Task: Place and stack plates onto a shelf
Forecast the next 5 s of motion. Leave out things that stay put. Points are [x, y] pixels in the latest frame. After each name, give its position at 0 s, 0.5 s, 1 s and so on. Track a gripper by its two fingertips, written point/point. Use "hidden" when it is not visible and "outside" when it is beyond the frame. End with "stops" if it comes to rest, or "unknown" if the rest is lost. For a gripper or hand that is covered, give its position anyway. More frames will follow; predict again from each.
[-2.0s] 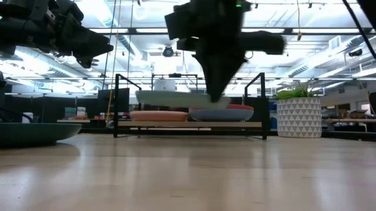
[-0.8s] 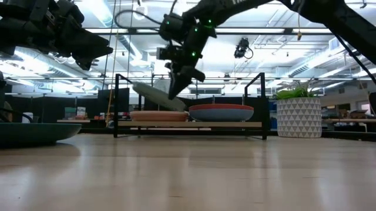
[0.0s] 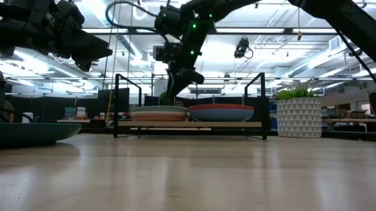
pink plate: hidden hidden hidden hidden hidden hidden hidden hidden hidden [317, 124] [261, 106]
robot's left gripper: [112, 52]/[108, 45] [112, 52]/[108, 45] [112, 52]/[108, 46] [112, 53]/[107, 47] [114, 39]/[110, 33] [114, 25]/[110, 20] stops
robot's right gripper: [169, 99]/[168, 97] [184, 105]/[184, 103] [183, 100]/[182, 99] [210, 94]/[208, 96] [306, 89]/[300, 94] outside outside outside outside outside [305, 103]/[305, 103]

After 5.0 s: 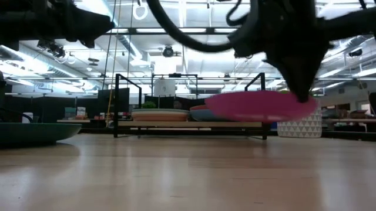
pink plate: [261, 106] [227, 94] [220, 96] [223, 104] stops
robot's left gripper: [114, 24]/[110, 20] [114, 26]/[110, 20] [114, 26]/[110, 19] [114, 26]/[110, 19] [114, 26]/[110, 20] [114, 26]/[110, 19] [114, 22]/[110, 15] [114, 16]/[111, 6] [117, 35]/[114, 23] [78, 92]/[84, 85] [71, 111]/[79, 112]
robot's right gripper: [305, 103]/[305, 103] [249, 81]/[249, 81] [238, 91]/[237, 91] [234, 104]/[233, 103] [222, 90]/[221, 90] [205, 86]/[203, 86] [206, 85]/[204, 83] [223, 92]/[221, 89] [240, 105]/[236, 101] [243, 106]/[239, 102] [242, 103]/[238, 99]

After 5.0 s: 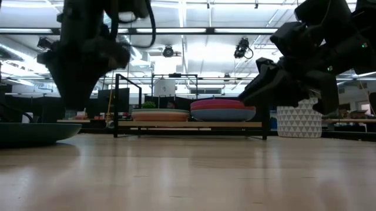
dark green plate: [21, 134] [21, 134] [36, 127] [146, 84] [210, 65] [216, 93] [223, 103] stops
robot's left gripper: [71, 111]/[79, 112] [60, 127]/[67, 131] [60, 124]/[60, 124] [166, 49]/[166, 49] [208, 58]/[208, 58] [210, 90]/[210, 90] [207, 86]/[207, 89] [160, 92]/[163, 89] [49, 107]/[56, 108] outside outside
robot's right gripper: [242, 103]/[238, 99] [243, 102]/[239, 99] [244, 102]/[239, 99] [248, 100]/[243, 97] [256, 102]/[250, 100] [266, 105]/[259, 102] [267, 104]/[260, 101] [263, 106]/[257, 102] [241, 86]/[238, 81] [226, 70]/[223, 66] [225, 62]/[223, 59]

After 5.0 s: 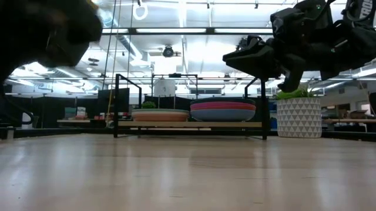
beige plate: hidden [3, 131] [125, 67] [146, 91] [157, 109] stops
robot's left gripper: outside outside [127, 56]/[127, 56] [153, 90]/[153, 90] [156, 108]/[155, 108] [169, 91]/[169, 91] [163, 103]/[163, 104] [165, 54]/[165, 52] [134, 43]/[131, 40] [106, 32]/[100, 27] [95, 33]/[87, 24]
robot's right gripper: [225, 62]/[223, 59] [226, 61]/[223, 57] [229, 66]/[225, 63] [240, 72]/[236, 71] [242, 69]/[241, 69] [251, 65]/[250, 65] [261, 49]/[261, 51] [276, 31]/[275, 32] [287, 37]/[286, 39] stops

